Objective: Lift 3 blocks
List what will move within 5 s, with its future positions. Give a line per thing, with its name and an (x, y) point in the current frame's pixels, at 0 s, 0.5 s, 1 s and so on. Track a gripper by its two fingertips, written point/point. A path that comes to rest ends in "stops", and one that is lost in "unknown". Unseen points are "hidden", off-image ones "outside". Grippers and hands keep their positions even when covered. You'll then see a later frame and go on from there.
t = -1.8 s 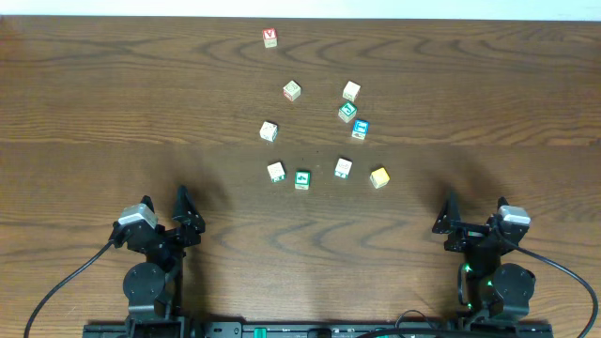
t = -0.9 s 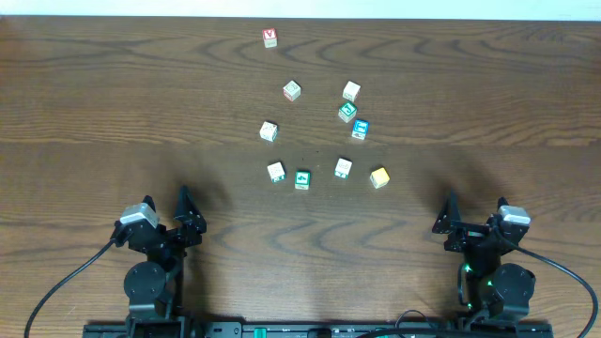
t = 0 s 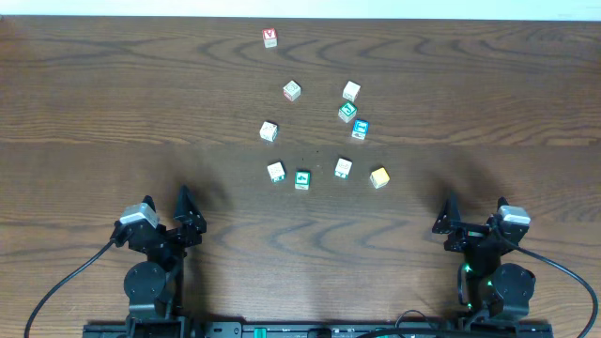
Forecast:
robot's right gripper: (450, 191)/(499, 199) (450, 191)/(499, 199) (450, 191)/(499, 199) (450, 191)/(499, 199) (450, 191)/(499, 199) (450, 191)/(499, 199) (449, 191)/(498, 199) (446, 191)/(495, 198) (428, 196)/(475, 193) (420, 189)/(465, 185) (393, 174)/(436, 165)

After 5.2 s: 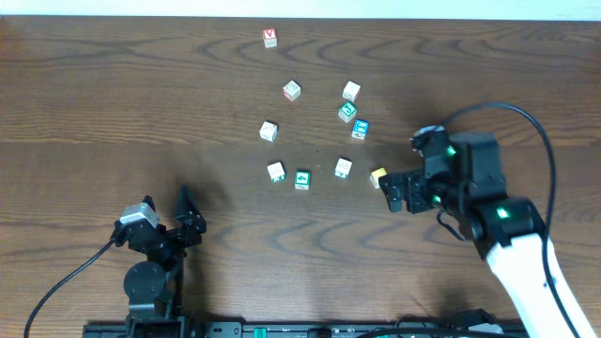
yellow block: (379, 177) hidden hidden hidden hidden hidden hidden hidden hidden (352, 214) (352, 214)
robot's right gripper: (381, 180)/(424, 170) (374, 187)/(416, 182) (363, 183)/(398, 171) (367, 182)/(390, 172) (366, 185)/(385, 176) (376, 183)/(385, 180) (378, 199)/(388, 198) (354, 213)/(364, 213) (346, 217)/(359, 217) (339, 215)/(364, 214) (326, 192)/(356, 189)

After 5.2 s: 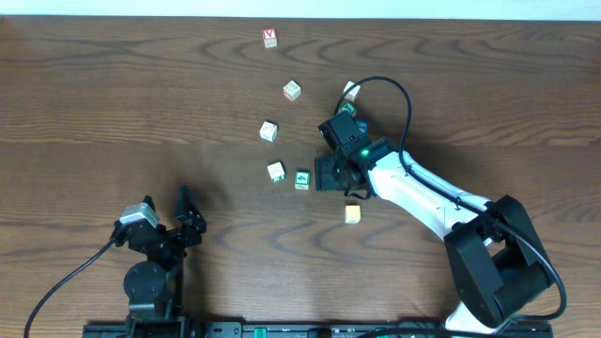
yellow block: (352, 214) (352, 214) (352, 214) (352, 214) (352, 214) (352, 214) (352, 214) (349, 214) (343, 212) (340, 211) (338, 211)
white block with teal side: hidden hidden hidden hidden (347, 175) (365, 181) (382, 202) (375, 220) (363, 217) hidden hidden
robot's right gripper: (319, 176)/(347, 176) (329, 167)/(351, 172) (332, 162)/(354, 167) (341, 165)/(357, 167) (345, 169)/(354, 170) (360, 178)/(369, 178) (383, 199)/(393, 199) (369, 217)/(378, 217) (356, 211)/(365, 210) (349, 208)/(358, 208) (347, 209)/(362, 208)

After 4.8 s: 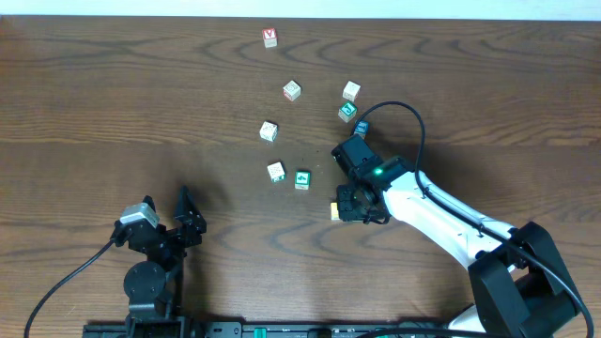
robot's left gripper: (150, 197)/(184, 187) (150, 197)/(184, 187) (150, 197)/(184, 187) (150, 197)/(184, 187) (150, 197)/(184, 187) (151, 197)/(184, 187) (182, 195)/(214, 192) (282, 181)/(314, 191) (294, 181)/(324, 189) (297, 178)/(318, 181) (294, 175)/(319, 178)
robot's right gripper: (346, 209)/(361, 208) (352, 209)/(364, 209) (355, 208)/(368, 207) (352, 212)/(374, 212) (348, 204)/(372, 203) (368, 154)/(393, 153) (415, 156)/(435, 157) (430, 156)/(449, 160) stops

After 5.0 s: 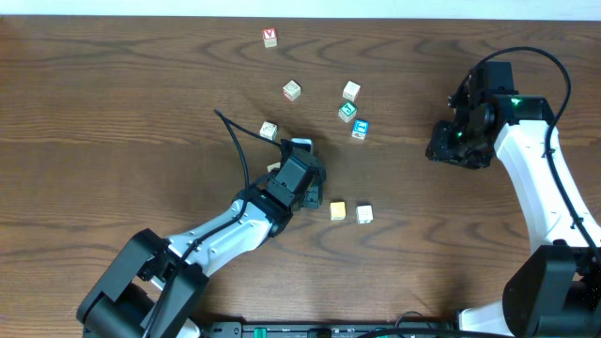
robot's left gripper: (294, 175)/(319, 178) (291, 173)/(316, 175) (291, 178)/(315, 180) (295, 178)/(310, 180) (296, 184)/(308, 185) (308, 206)/(320, 207) (306, 209)/(318, 210) (298, 214)/(321, 215) (300, 211)/(323, 212) (282, 209)/(283, 209) (181, 208)/(183, 208)
robot's right gripper: (429, 152)/(448, 157) (429, 152)/(448, 157) (428, 152)/(448, 157) (428, 152)/(449, 157) (428, 151)/(449, 156) (427, 152)/(448, 157) (427, 152)/(449, 157) (427, 152)/(449, 157) (427, 151)/(449, 157) (437, 161)/(437, 161) (479, 158)/(479, 158)

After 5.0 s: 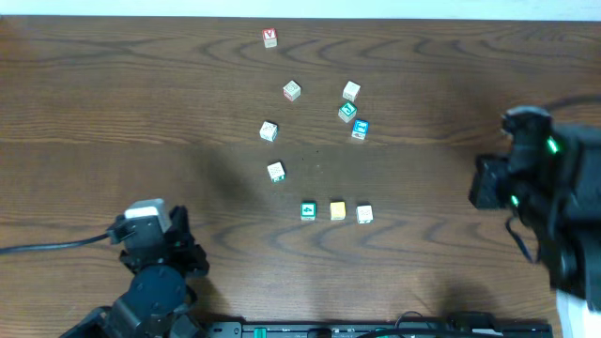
white block with teal side: (364, 214) (364, 214) (364, 214) (364, 214) (362, 214) (358, 213) (353, 213) stops
robot's left gripper: (181, 208)/(183, 208) (210, 195)/(212, 195) (254, 196)/(255, 196) (264, 212)/(266, 212) (272, 217)/(274, 217) (281, 221)/(282, 221) stops
robot's right gripper: (479, 158)/(479, 158) (428, 188)/(428, 188) (403, 203)/(403, 203) (386, 212)/(386, 212) (372, 217)/(372, 217) (366, 211)/(366, 211) (366, 213)/(366, 213) (373, 231)/(373, 231) (358, 232)/(358, 232) (353, 223)/(353, 223) (349, 221)/(349, 221)

